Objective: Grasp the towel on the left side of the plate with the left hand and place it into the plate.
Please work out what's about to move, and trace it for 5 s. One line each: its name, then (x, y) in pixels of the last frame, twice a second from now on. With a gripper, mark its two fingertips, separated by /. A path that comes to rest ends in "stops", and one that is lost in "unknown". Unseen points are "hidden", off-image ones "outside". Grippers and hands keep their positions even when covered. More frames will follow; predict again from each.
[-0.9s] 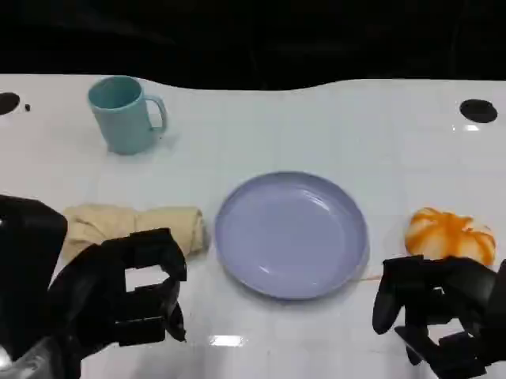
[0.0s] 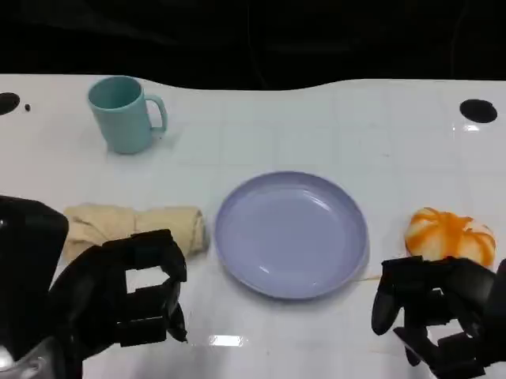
rolled beige towel: (133, 233) (133, 233) (133, 233) (133, 233) (133, 233) (130, 235) (127, 231) (147, 199) (204, 192) (260, 199) (281, 233)
left black robot gripper: (176, 282)/(184, 280) (190, 273)/(201, 238) (178, 266)/(199, 200) (138, 261)/(174, 179) (138, 255)/(159, 199) (137, 253)/(151, 214) (132, 248)/(148, 209) (151, 220)/(169, 176) (206, 215)/(226, 170) (259, 221)/(284, 174) (272, 246)/(314, 188)
right black robot gripper: (394, 329)/(378, 333) (392, 329)/(376, 332) (390, 328)/(374, 332) (389, 328)/(373, 333) (386, 330)/(370, 334) (386, 331)/(371, 335) (387, 332)/(371, 337) stops

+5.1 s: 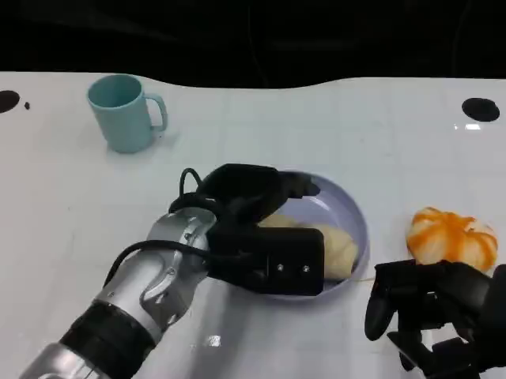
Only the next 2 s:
rolled beige towel: (285, 240) (289, 217) (288, 223) stops
left black robot gripper: (274, 251)/(319, 190) (272, 241)/(306, 168) (240, 242)/(263, 202) (196, 260)/(217, 259) (183, 280)/(195, 280)

